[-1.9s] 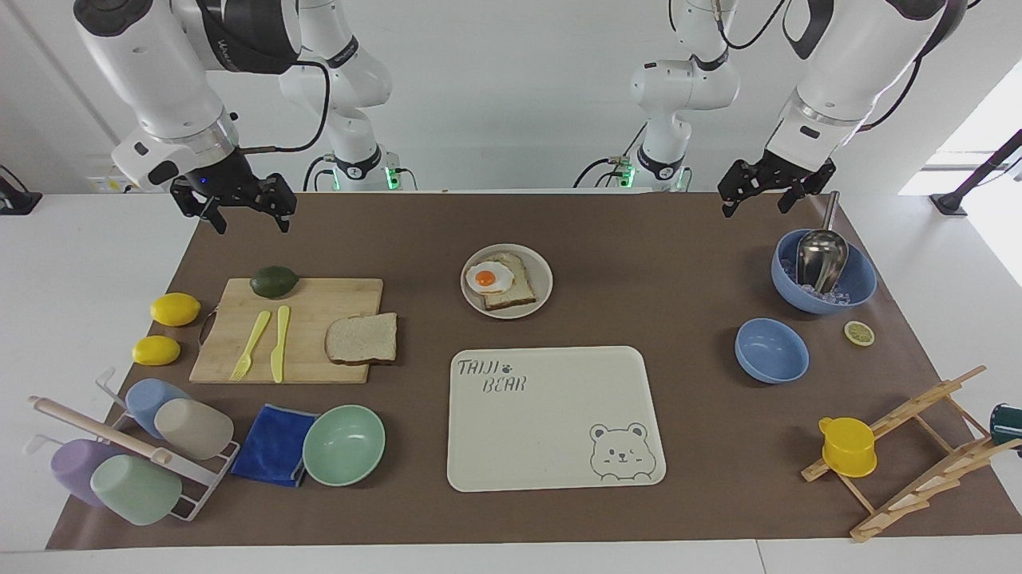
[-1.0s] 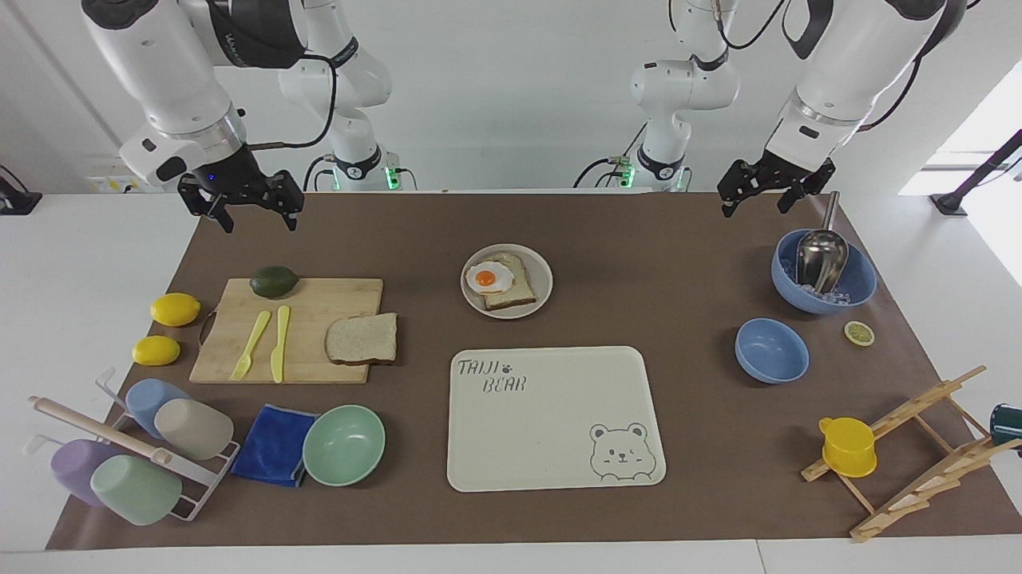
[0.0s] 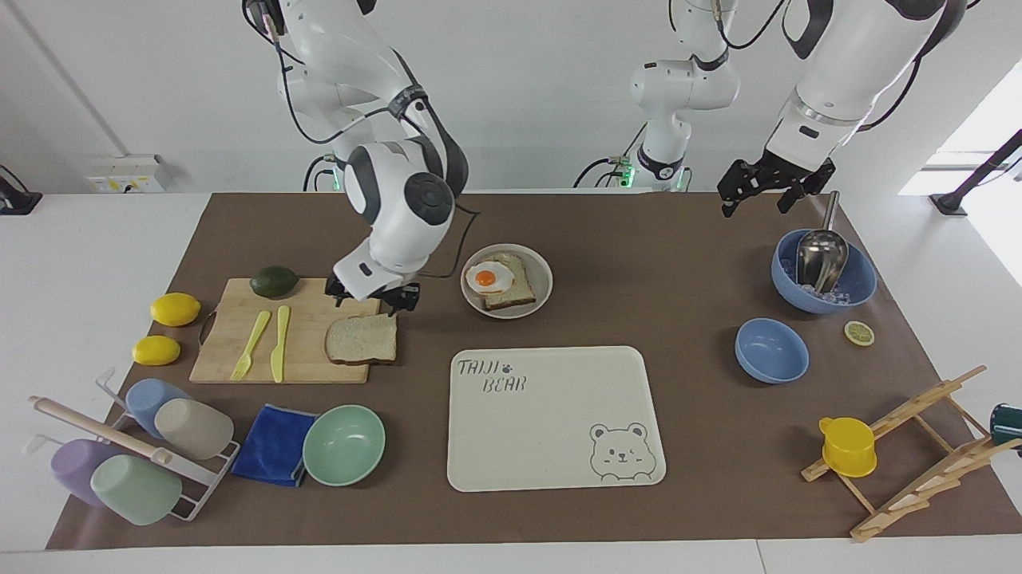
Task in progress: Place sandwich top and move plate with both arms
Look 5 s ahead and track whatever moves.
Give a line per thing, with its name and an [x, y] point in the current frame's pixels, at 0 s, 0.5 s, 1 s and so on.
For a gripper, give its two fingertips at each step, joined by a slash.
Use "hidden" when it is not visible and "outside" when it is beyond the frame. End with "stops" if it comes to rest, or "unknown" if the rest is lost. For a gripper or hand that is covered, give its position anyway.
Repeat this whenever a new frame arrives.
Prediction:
plain bread slice: [361, 338] [361, 338] [361, 338] [361, 340] [361, 340] [357, 340] [387, 313] [439, 279] [474, 266] [485, 268] [488, 274]
robot's right gripper: [339, 303]/[386, 312] [381, 319]/[422, 327] [375, 324]/[416, 331] [365, 327]/[406, 333] [362, 328]/[394, 334] [370, 330]/[378, 331] [398, 298]/[404, 299] [447, 257]/[452, 258] [485, 242]/[490, 242] [488, 251]/[493, 252] [497, 259]/[501, 260]

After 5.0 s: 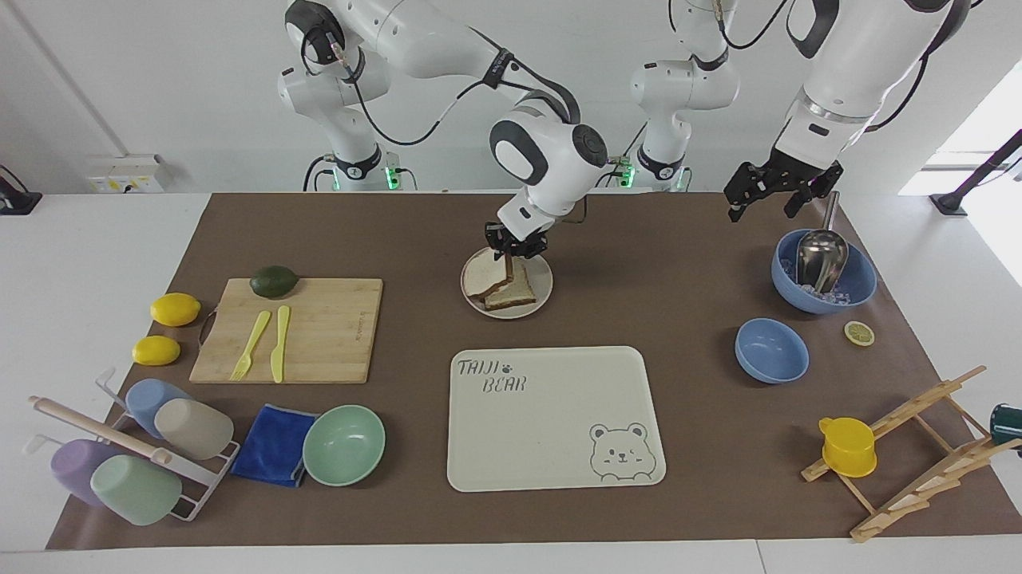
robot's left gripper: [737, 217]/[789, 213] [734, 227]/[785, 222] [731, 232]/[781, 227] [672, 250]/[718, 251] [583, 264]/[625, 266] [545, 267]/[583, 268] [540, 274]/[572, 274] [542, 278]/[565, 278] [536, 281]/[556, 282] [541, 283]/[548, 283] [542, 283]/[545, 283]
robot's right gripper: [496, 258]/[501, 259] [511, 259]/[531, 262] [505, 255]/[547, 261] [415, 245]/[464, 252] [290, 233]/[345, 237] [274, 220]/[330, 224] [252, 223]/[308, 226] [238, 222]/[294, 224] [221, 222]/[277, 225] stops

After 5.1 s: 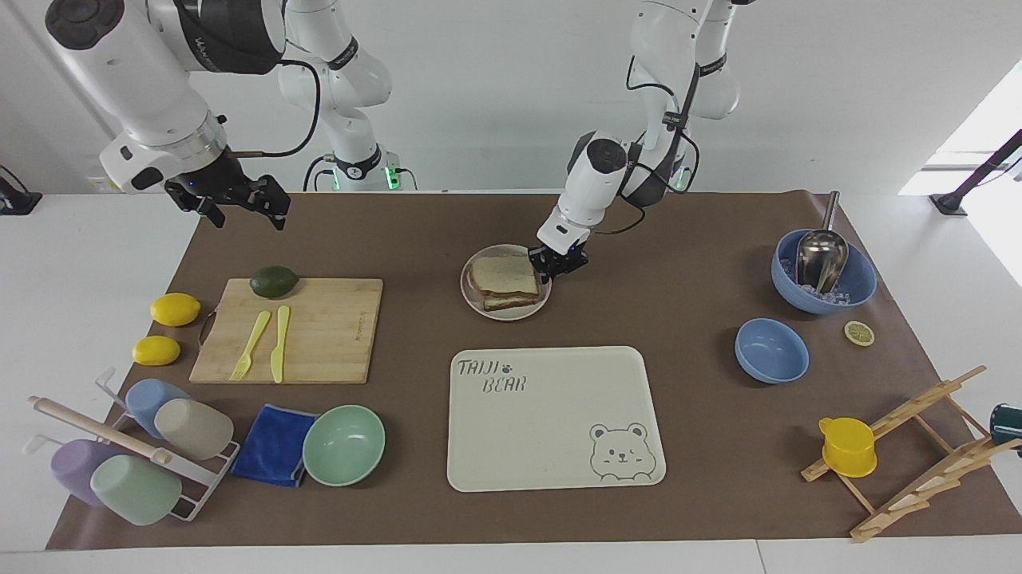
plain bread slice: [505, 276] [511, 284] [518, 299] [521, 331] [536, 388] [545, 408] stops
round white plate: [506, 282] [514, 289] [523, 303] [526, 334] [539, 388] [547, 411] stops
bread slice with egg topping: [506, 282] [513, 292] [522, 307] [524, 339] [539, 393] [547, 415] stops
robot's left gripper: [542, 283]/[545, 283] [550, 283]/[552, 283] [565, 290]/[568, 290] [574, 321]/[576, 320] [582, 375]/[584, 375] [593, 396]/[595, 395] [593, 395]/[595, 394] [592, 396]/[604, 394] [597, 391]/[635, 388] [614, 380]/[654, 377] [668, 337]/[712, 334]

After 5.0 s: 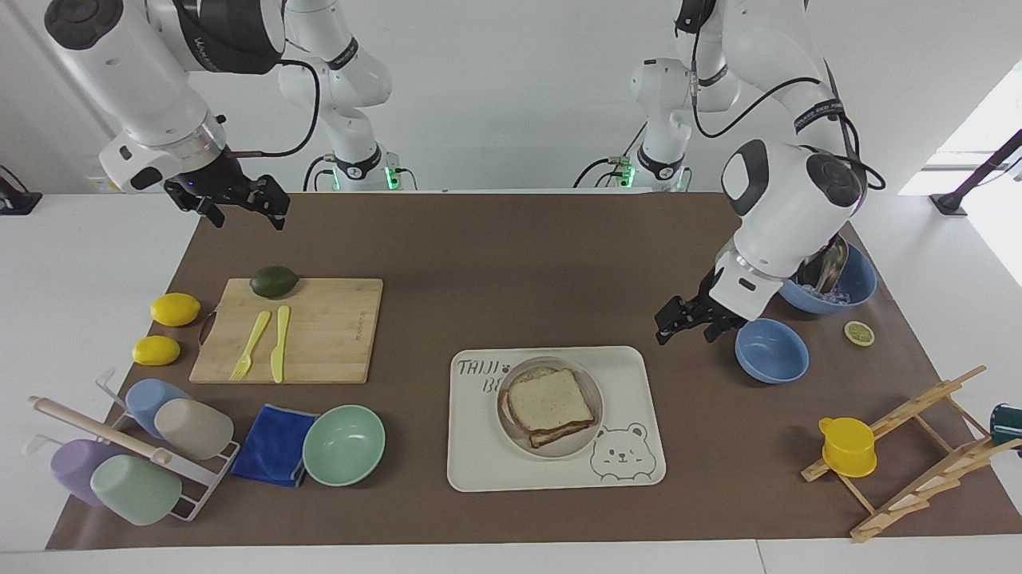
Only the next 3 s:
robot's left gripper: [665, 340]/[709, 337] [696, 275]/[746, 273] [711, 226]/[763, 224] [719, 213]/[773, 211] stops

